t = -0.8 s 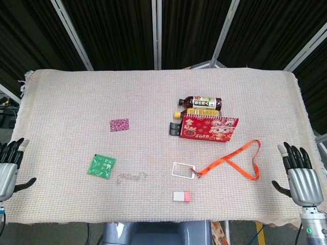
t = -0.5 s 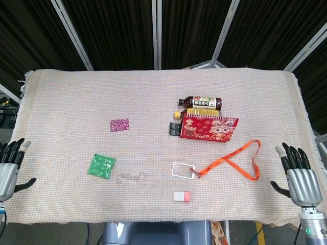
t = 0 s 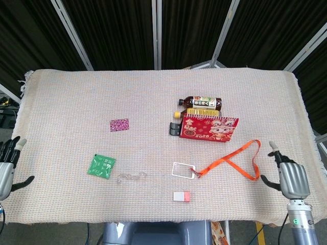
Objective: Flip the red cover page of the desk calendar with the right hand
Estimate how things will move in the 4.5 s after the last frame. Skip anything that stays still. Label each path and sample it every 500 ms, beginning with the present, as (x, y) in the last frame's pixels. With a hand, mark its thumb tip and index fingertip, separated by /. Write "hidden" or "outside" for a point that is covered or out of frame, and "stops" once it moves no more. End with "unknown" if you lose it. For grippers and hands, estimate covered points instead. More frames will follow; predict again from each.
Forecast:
red desk calendar: (208, 128) (208, 128) (208, 128) (208, 128) (208, 128) (208, 125) (203, 125) (204, 120) (205, 112) (203, 114)
right robot hand: (262, 176)/(270, 142) (225, 167)/(232, 142) (216, 160)/(226, 140) (217, 159)/(226, 141) (217, 158)/(227, 141) (212, 153)/(220, 136) (199, 151)/(207, 133) (210, 135)/(213, 114) (217, 126)/(226, 95) (218, 131)/(226, 99)

